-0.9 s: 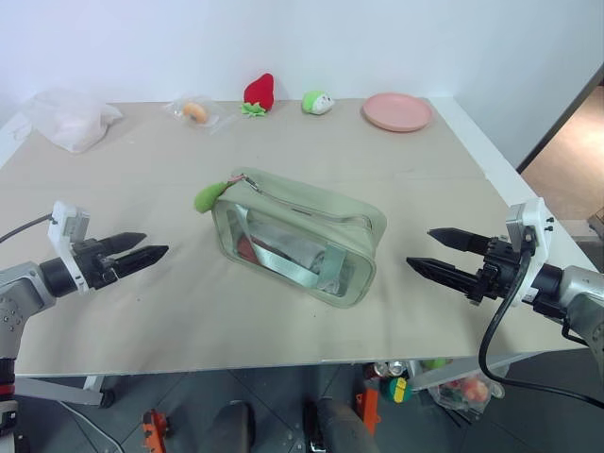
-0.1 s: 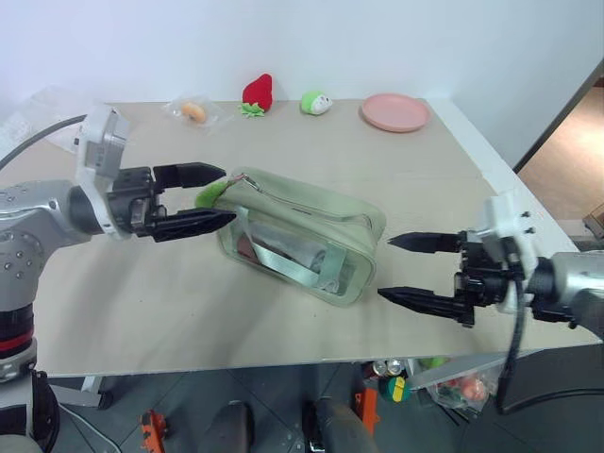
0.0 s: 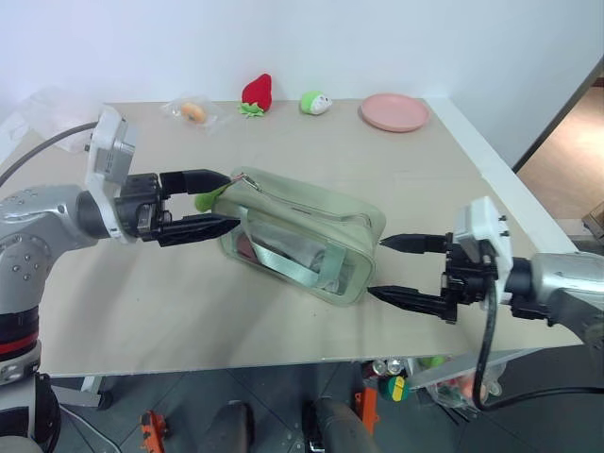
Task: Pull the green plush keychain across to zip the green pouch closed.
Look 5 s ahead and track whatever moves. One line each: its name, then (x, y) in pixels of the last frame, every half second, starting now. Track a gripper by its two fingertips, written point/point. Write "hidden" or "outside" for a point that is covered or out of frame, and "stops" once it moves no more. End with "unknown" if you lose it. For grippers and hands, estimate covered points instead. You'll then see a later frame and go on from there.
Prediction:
green zip pouch with clear window: (298, 237) (294, 237) (289, 237) (277, 232) (259, 223) (250, 220) (247, 230) stops
green plush ring keychain: (210, 196) (204, 201) (198, 207) (186, 205) (170, 201) (159, 193) (155, 214) (157, 204) (161, 183) (165, 163) (207, 176)
left gripper: (242, 221)/(232, 179) (206, 189)/(198, 152) (170, 156)/(164, 125) (145, 150)/(138, 128) (141, 160)/(133, 142) (135, 168)/(126, 153) (129, 204)/(118, 191) (140, 198)/(129, 188) (154, 180)/(145, 173) (168, 161)/(160, 158) (182, 162)/(176, 152)
right gripper: (366, 289)/(378, 243) (355, 279)/(367, 248) (345, 270)/(355, 254) (333, 254)/(342, 240) (319, 233)/(327, 219) (313, 219)/(321, 207) (312, 231)/(320, 218) stops

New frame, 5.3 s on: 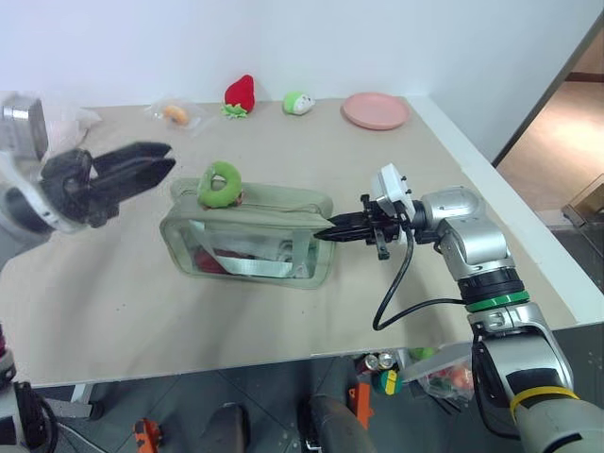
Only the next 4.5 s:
green zip pouch with clear window: (247, 232) (247, 232) (251, 234) (257, 237) (263, 240) (270, 239) (274, 238) (276, 239) (281, 237) (287, 233)
green plush ring keychain: (220, 185) (220, 185) (221, 186) (225, 190) (229, 194) (233, 194) (236, 193) (240, 202) (281, 180) (374, 160)
left gripper: (176, 161)/(172, 146) (176, 225)/(168, 216) (184, 234)/(177, 228) (192, 237)/(185, 233) (199, 242)/(192, 238) (204, 243)/(197, 238) (208, 242)/(201, 238) (210, 242)/(203, 239) (215, 243)/(208, 239) (221, 246)/(214, 243)
right gripper: (312, 235)/(321, 222) (312, 237)/(320, 223) (315, 238)/(324, 224) (328, 241)/(333, 217) (343, 244)/(343, 208) (295, 217)/(303, 181) (230, 196)/(244, 161) (235, 199)/(243, 183) (278, 173)/(287, 161) (375, 153)/(383, 143)

